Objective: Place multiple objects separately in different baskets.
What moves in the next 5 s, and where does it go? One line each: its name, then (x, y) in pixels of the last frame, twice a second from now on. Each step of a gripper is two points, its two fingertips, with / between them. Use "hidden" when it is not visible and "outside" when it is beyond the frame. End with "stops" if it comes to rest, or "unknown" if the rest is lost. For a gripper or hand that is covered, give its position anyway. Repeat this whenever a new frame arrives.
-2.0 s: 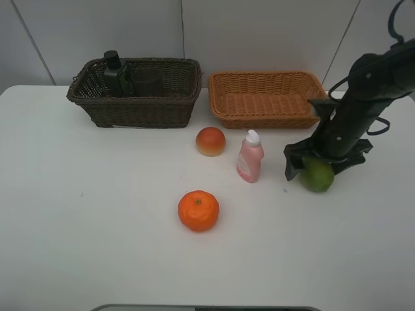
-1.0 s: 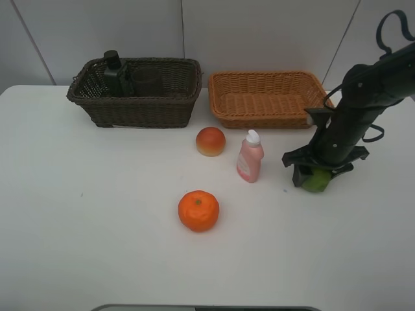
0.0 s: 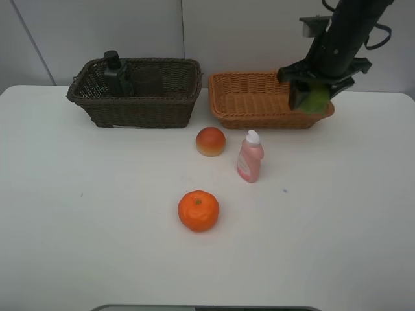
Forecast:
green fruit: (313, 97) (295, 97) (278, 96) (262, 96) (259, 99) (255, 101) (252, 103) stops
pink bottle with white cap: (250, 157) (250, 157) (250, 157) (250, 157) (250, 157) (250, 157) (250, 157) (250, 157) (251, 156) (252, 146) (253, 137)
black robot gripper: (292, 109)/(329, 100) (278, 108)/(315, 100) (264, 107)/(300, 100) (251, 109)/(287, 101) (248, 122)/(284, 108) (244, 134)/(281, 115) (242, 151)/(280, 128) (238, 165)/(274, 144) (238, 170)/(265, 154) (242, 159)/(265, 144) (246, 147)/(265, 134)

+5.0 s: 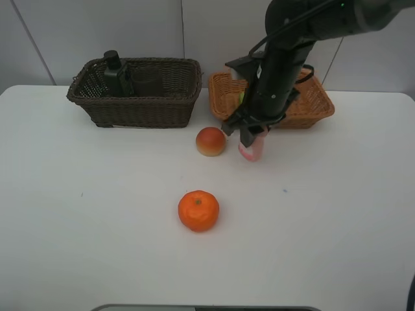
pink bottle with white cap: (254, 136) (233, 85) (191, 60) (179, 61) (176, 75) (171, 86) (163, 85) stops
dark translucent cup: (147, 86) (147, 86) (147, 86) (147, 86) (146, 86) (143, 86) (136, 85) stops
black robot gripper: (246, 146)/(265, 133) (225, 93)/(248, 79) (182, 64)/(202, 59) (170, 65)/(188, 64) (164, 78)/(187, 78) (156, 83)/(187, 85) (147, 62)/(196, 67) (167, 94)/(218, 93) (183, 121)/(234, 117) (186, 129)/(232, 131) (191, 132)/(235, 134)

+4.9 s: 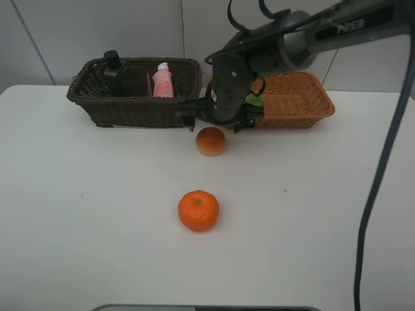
red-yellow peach: (211, 141) (211, 141) (211, 141) (211, 142) (212, 142) (213, 139) (226, 133) (253, 118) (284, 92) (291, 80) (295, 85)
black robot gripper: (191, 132)/(235, 133) (189, 134)/(232, 137) (189, 142)/(232, 144) (195, 145)/(228, 146) (197, 145)/(227, 146) (198, 141)/(229, 142) (209, 138)/(242, 133) (236, 127)/(270, 116) (268, 100)/(302, 90) (273, 85)/(306, 78) (271, 89)/(307, 81)

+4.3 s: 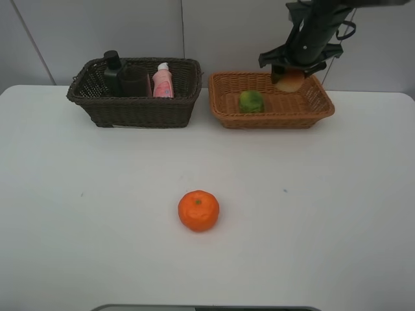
red-yellow peach: (289, 78) (293, 83) (297, 88) (301, 93) (302, 93) (302, 93) (302, 93) hidden hidden hidden hidden
orange: (198, 211) (198, 211) (198, 211) (198, 211) (198, 211) (198, 211) (198, 211) (198, 211) (198, 211) (200, 210) (201, 196)
black robot gripper: (274, 84)/(305, 77) (272, 87)/(306, 80) (269, 91)/(307, 83) (266, 94)/(308, 85) (239, 141)/(272, 122) (211, 189)/(234, 160) (188, 232)/(203, 193) (190, 237)/(203, 196) (192, 238)/(204, 197) (193, 239)/(205, 199) (192, 224)/(206, 186)

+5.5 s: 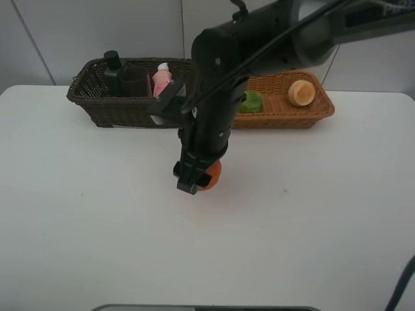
orange: (201, 170) (247, 122) (277, 92) (282, 88) (281, 93) (285, 98) stops
black robot gripper: (187, 192)/(207, 159) (230, 135)/(261, 114) (259, 98)/(295, 88) (265, 91)/(299, 87) (262, 87)/(300, 84) (287, 86)/(333, 87) (359, 83)/(388, 87) outside outside outside outside

